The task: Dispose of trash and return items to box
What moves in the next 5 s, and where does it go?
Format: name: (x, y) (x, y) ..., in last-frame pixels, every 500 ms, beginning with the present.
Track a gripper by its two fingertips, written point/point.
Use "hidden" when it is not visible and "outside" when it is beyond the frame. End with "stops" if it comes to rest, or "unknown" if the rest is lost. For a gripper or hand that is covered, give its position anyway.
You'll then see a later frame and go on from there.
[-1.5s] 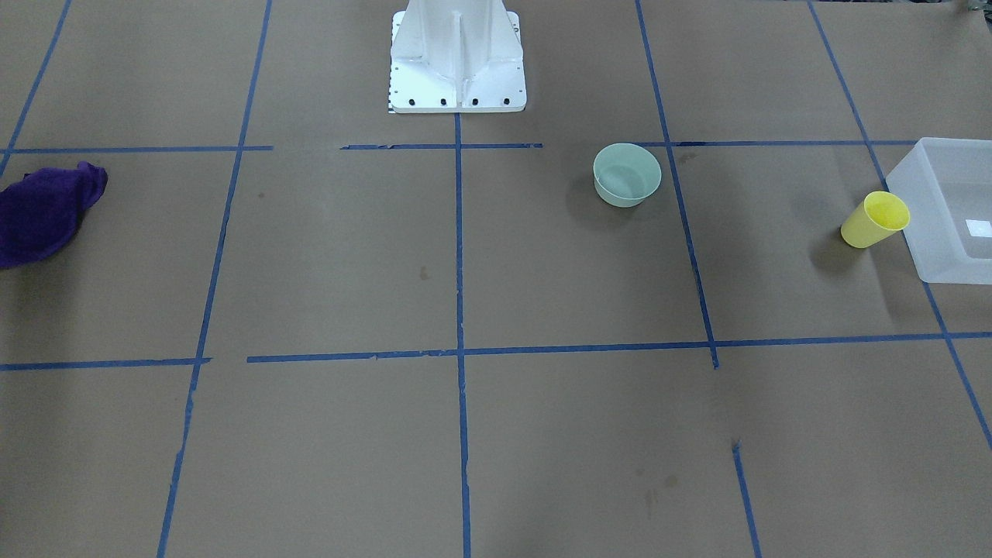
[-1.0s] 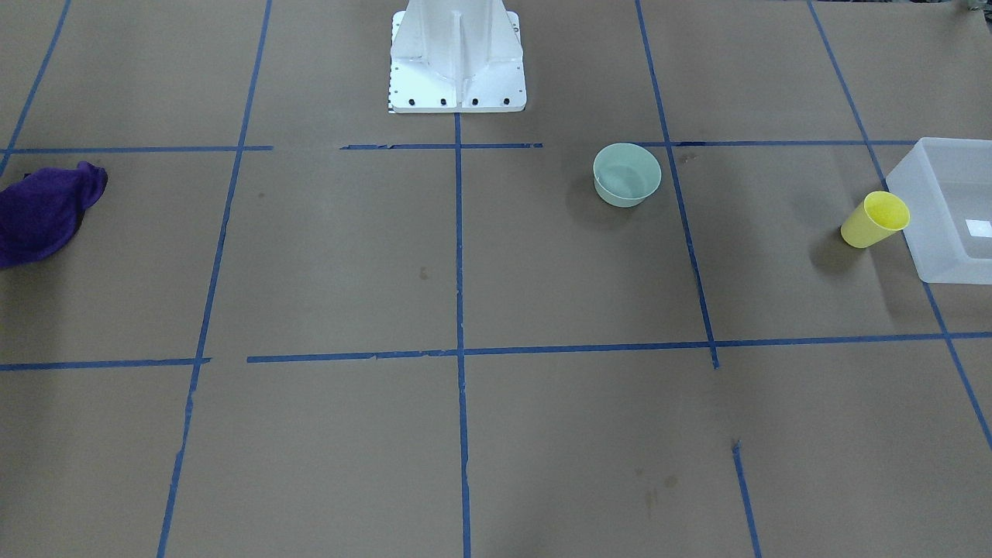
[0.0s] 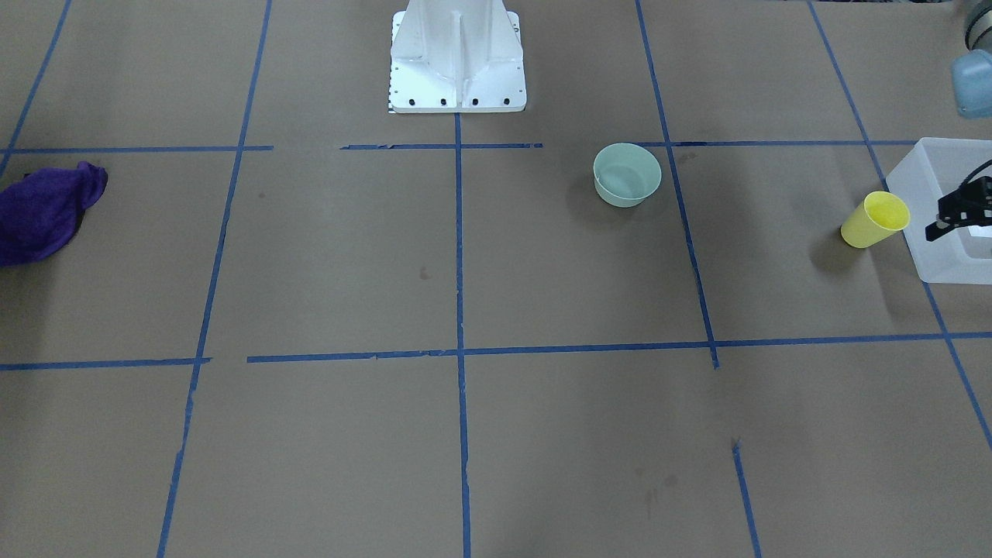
robot's left gripper: (990, 254)/(929, 235) (962, 217)/(908, 216) (938, 187)/(893, 190) (922, 185)/(877, 190) (917, 191)/(875, 195) (920, 195)/(878, 199) (926, 207)/(883, 211) (924, 214)/(882, 218) (926, 224)/(885, 229) (918, 227)/(886, 231) (895, 224)/(864, 228)

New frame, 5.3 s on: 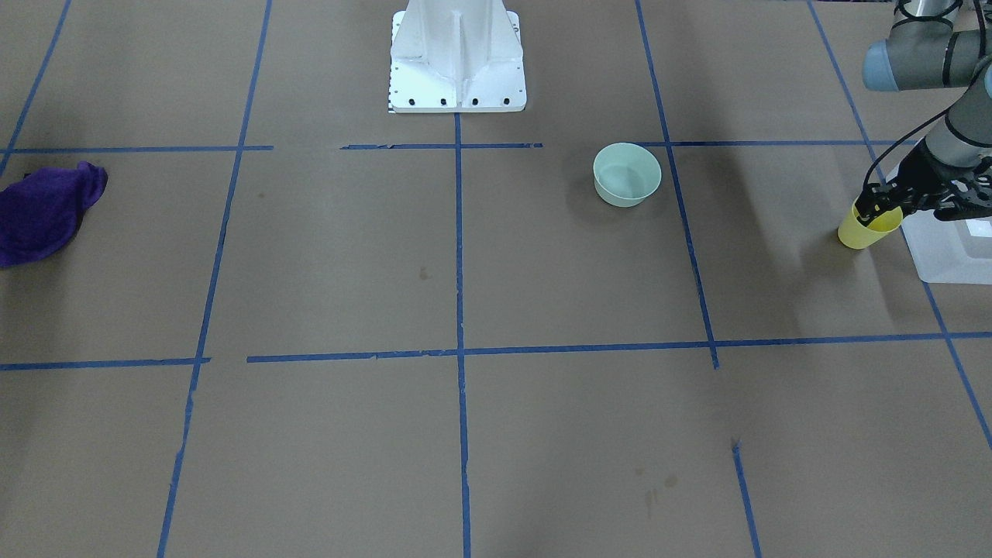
yellow cup: (870, 222) (872, 212) (875, 202) (877, 192) hidden hidden (983, 206) (976, 211) (966, 219) (957, 226) (958, 226)
robot's left gripper: (887, 221)/(857, 224) (879, 217)/(870, 218) (874, 212)/(871, 212) (893, 200)/(891, 200) outside outside outside (985, 221)/(981, 220) outside/(973, 220) outside/(968, 234) (877, 230)/(826, 221)
robot's right gripper: outside outside outside outside outside outside outside (18, 245)/outside (21, 211)/outside (26, 195)/outside (44, 193)/outside

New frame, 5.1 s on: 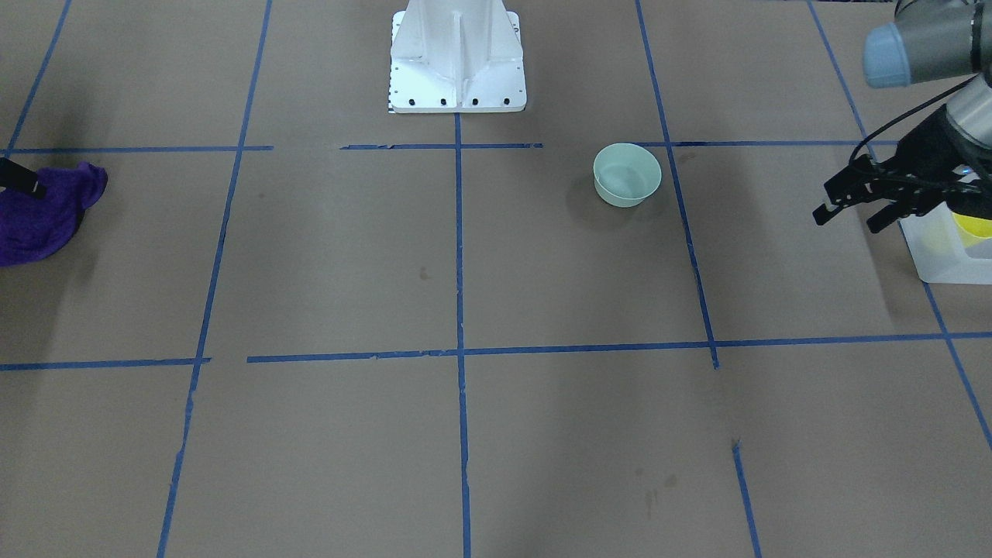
pale green bowl: (626, 174) (626, 174) (626, 174) (625, 174) (627, 176) (643, 191) (659, 206) (828, 213) (987, 220) hidden hidden
purple cloth: (42, 214) (42, 214) (31, 214) (15, 214) (2, 214) hidden hidden hidden hidden hidden hidden
robot's left gripper: (860, 228)/(809, 220) (728, 204)/(680, 201) (678, 185)/(633, 185) (667, 183)/(626, 183) (650, 183)/(633, 183) (642, 184)/(641, 184) (683, 211)/(681, 211) (811, 239)/(809, 239) outside outside outside
robot's right gripper: (44, 193)/outside (36, 198)/(22, 197) (11, 190)/(10, 190) outside outside outside outside outside outside outside outside

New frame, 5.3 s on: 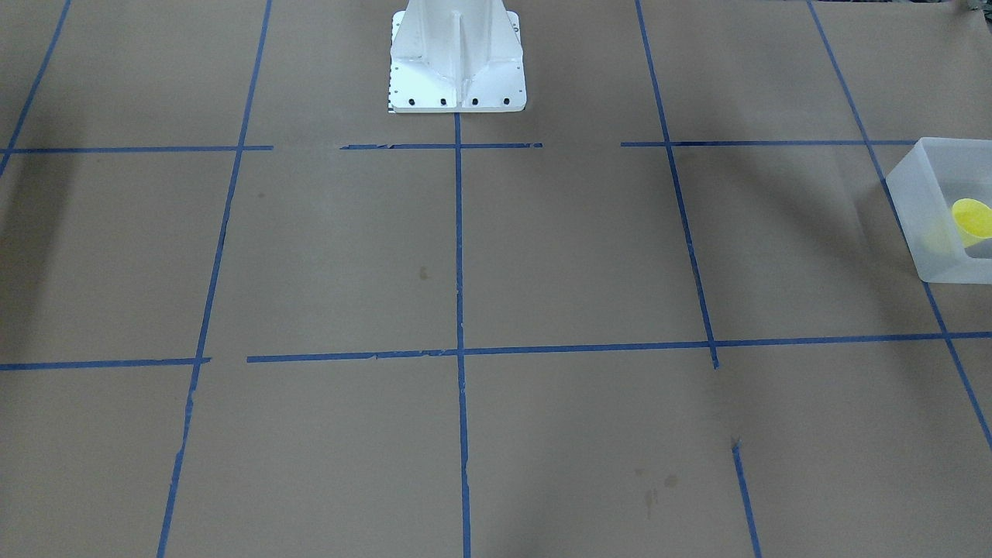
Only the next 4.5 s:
robot's left gripper: outside outside outside outside outside/(987, 167) outside/(987, 175) outside/(963, 179) outside/(966, 170) outside/(970, 167) outside/(976, 172)

